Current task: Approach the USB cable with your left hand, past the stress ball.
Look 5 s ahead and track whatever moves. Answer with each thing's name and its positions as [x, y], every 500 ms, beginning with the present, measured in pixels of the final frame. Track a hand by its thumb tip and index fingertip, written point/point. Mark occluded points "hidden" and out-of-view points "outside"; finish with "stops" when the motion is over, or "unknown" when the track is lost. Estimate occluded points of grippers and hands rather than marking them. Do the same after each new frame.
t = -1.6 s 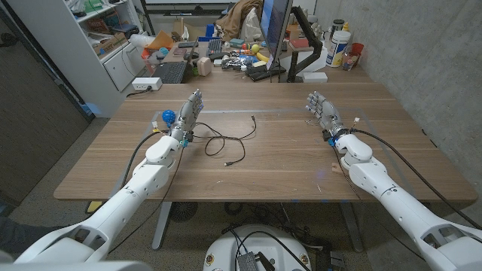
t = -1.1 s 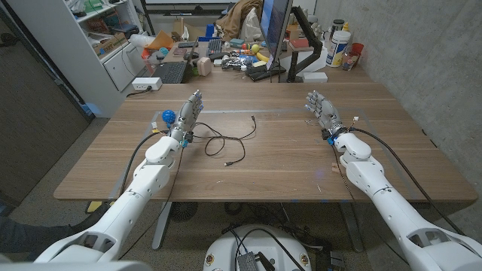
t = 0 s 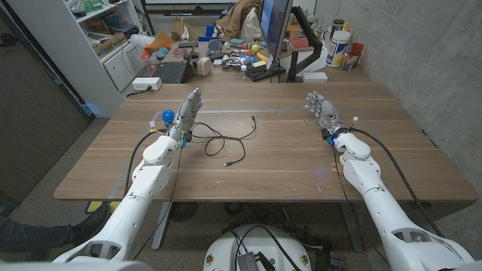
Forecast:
left robot hand: [198, 91]/[197, 88] [198, 90]/[198, 88] [198, 89]/[199, 87] [199, 89]/[200, 86] [201, 88]/[201, 86] [204, 87]/[202, 85] [207, 86]/[204, 84] [210, 86]/[207, 83] [214, 88]/[210, 84] [218, 90]/[213, 85] [221, 91]/[216, 85]

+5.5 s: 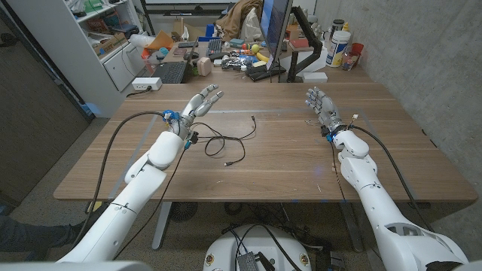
left robot hand: [223, 93]/[218, 86] [226, 95]/[219, 87] [227, 96]/[220, 87] [229, 99]/[222, 89] [231, 102]/[224, 91] [233, 104]/[226, 93] [234, 107]/[226, 96] [234, 110]/[227, 99] [235, 112]/[228, 102] [235, 115]/[228, 105] [235, 118]/[228, 108]

